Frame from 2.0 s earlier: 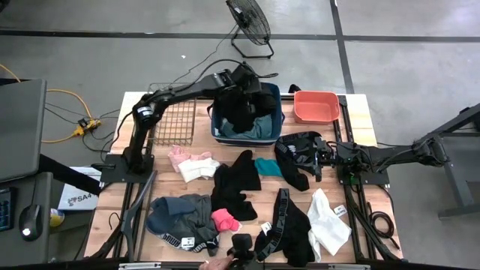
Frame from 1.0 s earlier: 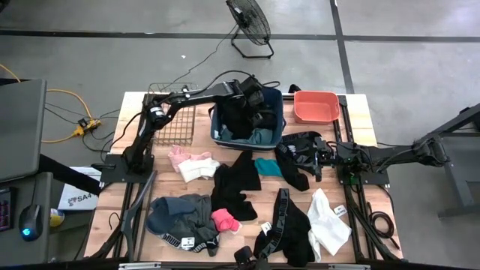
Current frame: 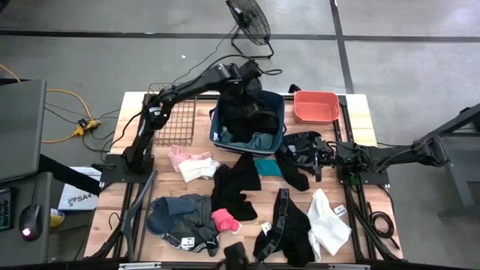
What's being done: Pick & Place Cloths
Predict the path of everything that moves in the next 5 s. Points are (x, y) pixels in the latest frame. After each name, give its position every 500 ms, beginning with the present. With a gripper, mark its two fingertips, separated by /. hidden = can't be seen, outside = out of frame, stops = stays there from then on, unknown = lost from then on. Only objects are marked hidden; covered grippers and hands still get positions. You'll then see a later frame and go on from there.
robot's left gripper: (249, 100)/(253, 108) (227, 85)/(232, 92) (219, 76)/(225, 81) (224, 80)/(230, 84) (226, 84)/(229, 87) (228, 86)/(228, 86) (227, 83)/(228, 84) (223, 80)/(225, 82) (218, 77)/(220, 79) (219, 77)/(225, 82) (223, 84)/(228, 88)

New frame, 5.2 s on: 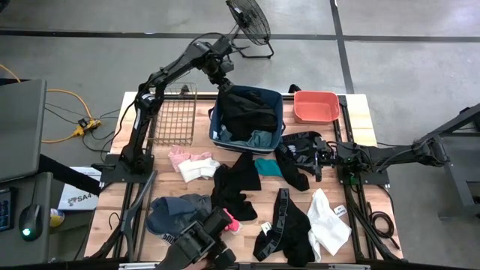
robot's left gripper: (223, 87)/(227, 92) (224, 85)/(227, 88) (225, 88)/(226, 88) (231, 96)/(231, 96) (246, 118)/(246, 118) (243, 120)/(243, 120) (240, 123)/(241, 123) (241, 122)/(241, 122) (240, 115)/(243, 122) (239, 104)/(243, 113) (237, 107)/(239, 116)

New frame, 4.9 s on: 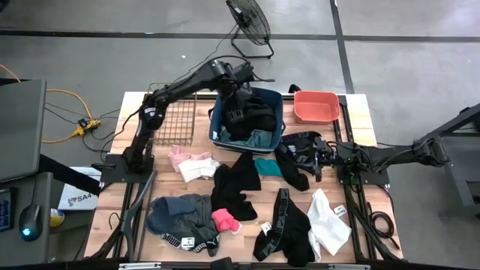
black printed boxer briefs: (297, 157) (297, 157) (297, 157) (297, 157) (297, 157) (297, 157) (297, 157) (295, 156) (290, 149) (281, 132) (271, 115)
robot's left gripper: (234, 108)/(237, 117) (236, 114)/(237, 121) (222, 129)/(223, 138) (212, 140)/(212, 149) (201, 137)/(202, 146) (201, 139)/(202, 148) (201, 139)/(202, 148) (201, 140)/(202, 148) (201, 140)/(202, 148) (201, 139)/(203, 147) (202, 133)/(204, 142)
robot's right gripper: (294, 164)/(295, 153) (294, 164)/(295, 153) (294, 164)/(295, 154) (295, 162)/(296, 152) (298, 161)/(303, 150) (299, 155)/(307, 145) (302, 153)/(307, 149) (301, 147)/(301, 147) (313, 122)/(313, 122) (311, 102)/(311, 102) (298, 86)/(298, 86)

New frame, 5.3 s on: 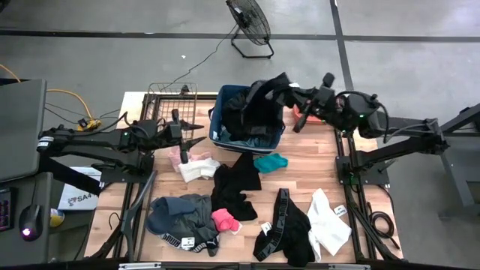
black printed boxer briefs: (265, 105) (257, 101) (254, 95) (253, 98) (250, 102) (244, 110) (241, 112) (242, 113) (242, 114) (228, 110) (193, 105)
robot's left gripper: (205, 127)/(207, 137) (216, 113)/(224, 135) (226, 112)/(234, 134) (240, 114)/(248, 135) (249, 111)/(257, 133) (247, 105)/(255, 128) (246, 106)/(254, 130) (248, 111)/(251, 120) (250, 116)/(250, 117) (235, 106)/(235, 107) (196, 97)/(197, 98)
robot's right gripper: (285, 89)/(285, 89) (266, 87)/(267, 87) (269, 77)/(269, 77) (272, 76)/(272, 75) (262, 86)/(262, 85) (256, 101)/(256, 101) (254, 115)/(254, 115) (254, 119)/(254, 119) (254, 122)/(255, 118) (257, 123)/(261, 106) (258, 121)/(263, 104)

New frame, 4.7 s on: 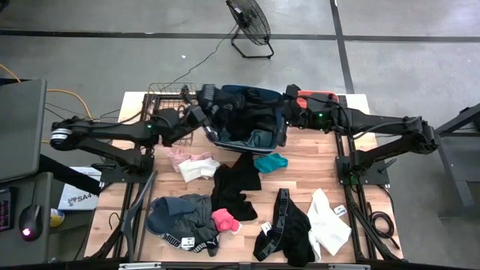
black printed boxer briefs: (218, 106) (176, 104) (174, 107) (176, 111) (177, 113) stops
robot's left gripper: (221, 103)/(222, 104) (185, 97)/(186, 98) (180, 98)/(180, 99) (180, 106)/(180, 107) (179, 106)/(183, 110) (175, 100)/(182, 108) (180, 99)/(187, 107) (184, 98)/(191, 106) stops
robot's right gripper: (258, 122)/(262, 104) (258, 121)/(263, 104) (258, 122)/(263, 105) (259, 124)/(264, 107) (260, 124)/(264, 107) (260, 125)/(265, 108) (274, 142)/(278, 127) (295, 176)/(301, 162) (309, 202)/(320, 193) (314, 202)/(327, 196) (313, 203)/(324, 198)

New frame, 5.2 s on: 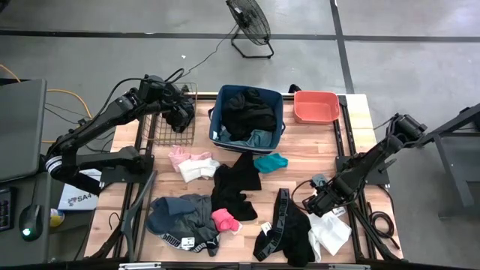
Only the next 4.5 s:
white underwear: (327, 226) (327, 226) (315, 202) (302, 179) (289, 155) (269, 138) (252, 119) (244, 101) (252, 81) (255, 75)
black briefs with grey waistband: (286, 230) (286, 229) (286, 226) (287, 223) stops
robot's left gripper: (184, 98)/(191, 106) (184, 98)/(191, 106) (184, 98)/(191, 106) (186, 99)/(193, 107) (188, 100)/(194, 109) (199, 102)/(201, 111) (212, 110)/(211, 122) (228, 114)/(228, 128) (233, 109)/(235, 123) (237, 107)/(240, 123)
robot's right gripper: (315, 202)/(322, 199) (317, 198)/(317, 198) (317, 188)/(317, 188) (304, 164)/(304, 164) (293, 140)/(293, 140) (272, 119)/(272, 119) (256, 103)/(256, 103) (249, 79)/(249, 79) (260, 56)/(260, 56) (264, 49)/(264, 49)

